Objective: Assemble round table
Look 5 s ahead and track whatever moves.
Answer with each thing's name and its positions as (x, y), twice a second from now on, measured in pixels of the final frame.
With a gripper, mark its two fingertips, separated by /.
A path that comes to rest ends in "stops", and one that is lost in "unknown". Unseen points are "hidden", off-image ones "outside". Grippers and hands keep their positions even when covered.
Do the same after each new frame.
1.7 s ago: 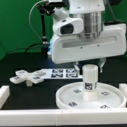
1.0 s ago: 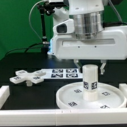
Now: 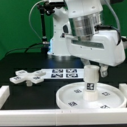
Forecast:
gripper: (91, 72)/(102, 75) (83, 73)/(104, 74) (80, 75)/(103, 71) (80, 77)/(101, 71) (86, 79)/(98, 71) (88, 80)/(93, 72) (98, 80)/(92, 72) (100, 81)/(88, 73) (97, 80)/(85, 75) (94, 80)/(85, 75) (89, 80)/(86, 75)

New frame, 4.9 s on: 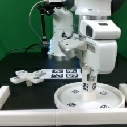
gripper: (90, 80)/(85, 75) (87, 80)/(88, 75) (85, 80)/(92, 75) (84, 79)/(96, 76) (83, 78)/(98, 77) (84, 77)/(98, 78) (86, 76)/(99, 78) (88, 76)/(97, 79) (91, 75)/(97, 80) (86, 75)/(103, 79) (81, 77)/(103, 77)

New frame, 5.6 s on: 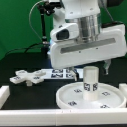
gripper: (80, 79)/(102, 75) (85, 81)/(102, 73) (89, 82)/(99, 73) (94, 83)/(93, 74) (96, 83)/(88, 74) (93, 81)/(88, 76) (91, 81)/(90, 76) (88, 81)/(92, 76) (86, 80)/(95, 76) (84, 80)/(97, 77) (83, 79)/(98, 78)

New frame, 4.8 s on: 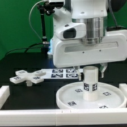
gripper: (84, 79)/(98, 78) (84, 78)/(98, 79) (84, 78)/(99, 79) (78, 70)/(101, 69) (77, 67)/(99, 66) (59, 65)/(80, 63) (57, 65)/(78, 62) (31, 64)/(51, 63) (32, 65)/(52, 65) (20, 67)/(39, 66) (18, 70)/(37, 69)

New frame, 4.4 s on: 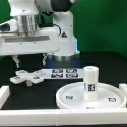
white cross-shaped table base: (29, 77) (29, 77) (29, 77) (29, 77) (29, 77) (29, 77) (29, 77) (29, 77) (28, 77) (28, 77) (35, 73)
gripper: (21, 67)/(41, 66) (19, 69)/(38, 67) (19, 72)/(38, 70) (19, 73)/(38, 72) (20, 74)/(39, 73) (21, 76)/(39, 75) (21, 76)/(39, 75) (21, 76)/(39, 75) (20, 76)/(39, 75) (21, 77)/(39, 76) (22, 78)/(38, 77)

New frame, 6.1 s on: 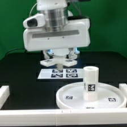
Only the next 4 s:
white cross-shaped table base: (59, 61) (71, 54) (81, 50) (86, 52) (90, 55) (90, 58) (90, 62) (90, 65) (90, 65)
gripper: (54, 61)/(68, 60) (58, 60)/(72, 58) (73, 51)/(88, 48) (78, 52)/(94, 49) (80, 55)/(97, 52) (83, 59)/(99, 56) (82, 63)/(98, 61) (82, 67)/(98, 64) (82, 67)/(98, 64)

